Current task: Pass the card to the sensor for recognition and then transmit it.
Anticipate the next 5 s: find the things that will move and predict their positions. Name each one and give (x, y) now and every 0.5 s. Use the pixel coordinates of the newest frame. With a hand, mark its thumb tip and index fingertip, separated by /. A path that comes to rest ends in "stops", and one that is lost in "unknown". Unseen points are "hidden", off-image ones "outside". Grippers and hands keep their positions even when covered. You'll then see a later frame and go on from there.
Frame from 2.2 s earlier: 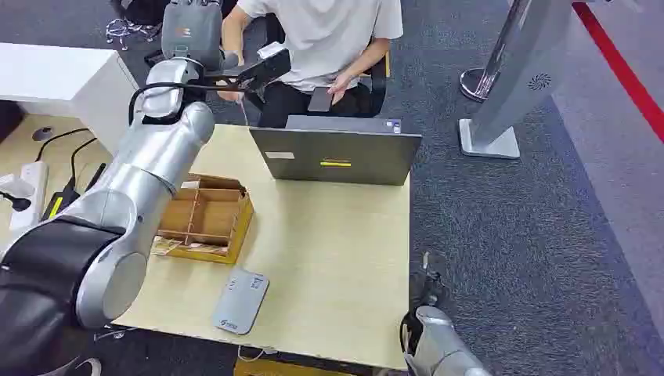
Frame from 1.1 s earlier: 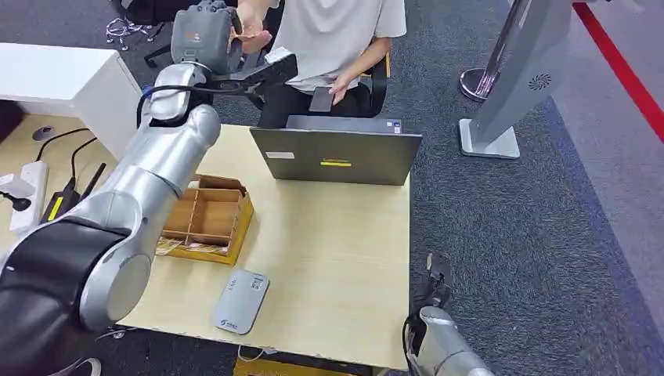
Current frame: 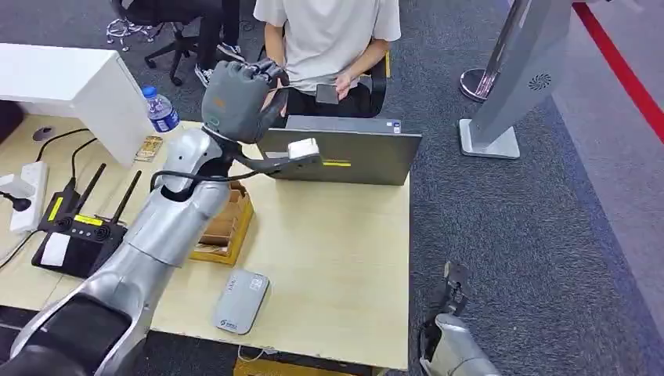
yellow printed card: (277, 89) (269, 189) (264, 256) (264, 270) hidden (265, 254) (276, 222) hidden hidden hidden (319, 102)
silver card reader: (242, 301) (242, 301) (242, 301) (242, 301) (238, 308) (231, 322) stops
left robot hand: (283, 90)/(280, 75) (268, 193)/(272, 182) (259, 261)/(266, 253) (258, 277)/(265, 270) (258, 276)/(264, 268) (260, 259)/(267, 251) (271, 228)/(276, 219) (257, 137)/(257, 128) (243, 45)/(238, 37) (238, 6)/(228, 0) (240, 3)/(224, 0)
right robot hand: (447, 284)/(449, 262) (465, 297)/(468, 276) (477, 305)/(480, 285) (477, 305)/(480, 285) (476, 304)/(479, 284) (474, 303)/(477, 284) (474, 300)/(477, 280) (449, 288)/(452, 267) (424, 275)/(426, 254) (414, 270)/(415, 249) (413, 270)/(414, 249)
human hand on the left: (280, 102)/(272, 112) (285, 107)/(265, 116) (287, 112)/(260, 120) (286, 116)/(259, 124) (286, 116)/(260, 124) (284, 120)/(260, 128) (260, 108)/(264, 125) (269, 79)/(273, 95) (277, 51)/(282, 66) (286, 46)/(294, 61) (296, 58)/(308, 72)

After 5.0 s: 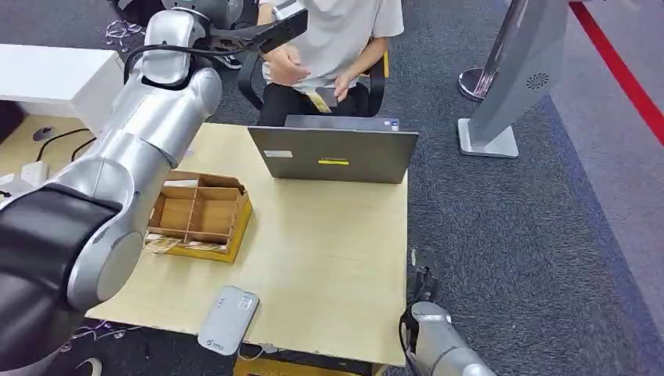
yellow printed card: (319, 102) (321, 115) (290, 102) (249, 129) (245, 139) stops
dark smartphone: (327, 97) (331, 95) (336, 92) (332, 93) (328, 94) (324, 95) (318, 96) (312, 98) stops
left robot hand: (240, 3)/(224, 0) (238, 21)/(221, 5) (227, 101)/(226, 30) (223, 161)/(231, 104) (220, 262)/(247, 222) (220, 286)/(251, 246) (226, 278)/(252, 234) (231, 269)/(252, 221) (220, 266)/(237, 217) (211, 261)/(226, 212) (205, 256)/(218, 206)
right robot hand: (413, 270)/(414, 249) (420, 275)/(422, 254) (454, 297)/(456, 276) (466, 310)/(470, 289) (482, 328)/(487, 307) (491, 333)/(496, 313) (496, 336)/(501, 316) (501, 339)/(506, 320) stops
human hand on the left: (296, 58)/(308, 72) (299, 100)/(304, 106) (289, 99)/(295, 105) (251, 113)/(255, 120) (263, 117)/(262, 124) (284, 120)/(275, 128) (283, 120)/(276, 128) (282, 120)/(276, 128) (282, 120)/(276, 128) outside outside
human hand on the right: (336, 93)/(338, 101) (340, 91)/(343, 98) (343, 87)/(349, 96) (338, 88)/(344, 97) (336, 89)/(341, 98) (331, 91)/(336, 99) (326, 92)/(329, 101) (322, 93)/(323, 103) stops

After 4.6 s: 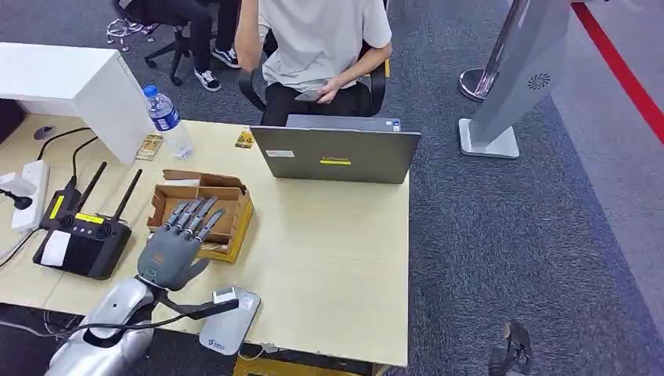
beige printed card: hidden hidden hidden hidden hidden hidden hidden (176, 187) (222, 77) (272, 43) (275, 47)
dark smartphone: (309, 96) (309, 96) (309, 96) (310, 96) (311, 98) (311, 98) (313, 98) (317, 100) stops
left robot hand: (209, 260)/(223, 211) (204, 255)/(217, 205) (200, 253)/(212, 202) (198, 254)/(210, 216) (193, 249)/(199, 237) (188, 249)/(195, 236) (164, 250)/(169, 238) (161, 195)/(162, 185) (207, 87)/(205, 75) (257, 50)/(255, 35) (266, 55)/(264, 33)
right robot hand: (504, 341)/(509, 322) (504, 342)/(509, 323) (504, 343)/(509, 324) (504, 343)/(509, 324) (504, 343)/(509, 324) (504, 342)/(509, 323) (507, 345)/(513, 326) (503, 338)/(509, 318) (485, 317)/(489, 298) (469, 305)/(472, 286) (468, 303)/(471, 285)
human hand on the left: outside outside outside (269, 41)/(264, 42) (275, 117)/(271, 125) (276, 117)/(272, 125) (272, 102)/(275, 110) (245, 102)/(254, 119) (247, 93)/(247, 118) (303, 54)/(288, 72) (292, 44)/(293, 60)
human hand on the right: (319, 92)/(319, 102) (319, 92)/(319, 102) (319, 92)/(319, 102) (319, 93)/(321, 102) (321, 93)/(323, 103) (321, 93)/(322, 103) (322, 93)/(324, 103) (326, 95)/(329, 105) stops

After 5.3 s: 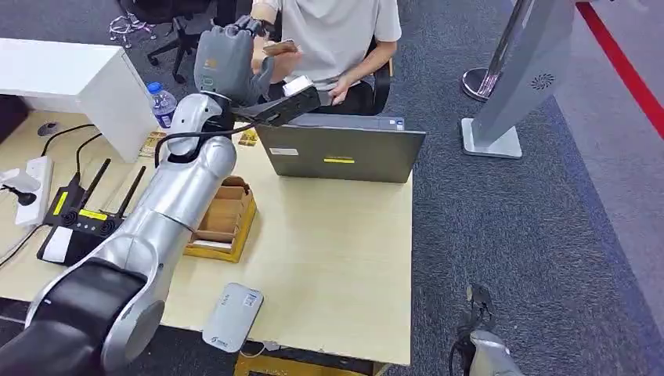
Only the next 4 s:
beige printed card: (279, 48) (227, 139) hidden (220, 147) (222, 148) stops
left robot hand: (271, 59)/(268, 28) (268, 80)/(252, 0) (270, 161)/(286, 96) (229, 272)/(260, 225) (196, 307)/(224, 251) (148, 241)/(128, 197) (77, 173)/(8, 161) outside outside
right robot hand: (468, 303)/(471, 285) (468, 303)/(471, 284) (481, 319)/(486, 299) (494, 326)/(499, 306) (493, 323)/(498, 304) (488, 319)/(493, 300) (482, 311)/(485, 292) (477, 300)/(480, 281) (473, 293)/(476, 273)
human hand on the left: (284, 46)/(299, 56) (227, 131)/(222, 136) (227, 128)/(219, 135) (219, 138)/(211, 139) (221, 139)/(214, 140) stops

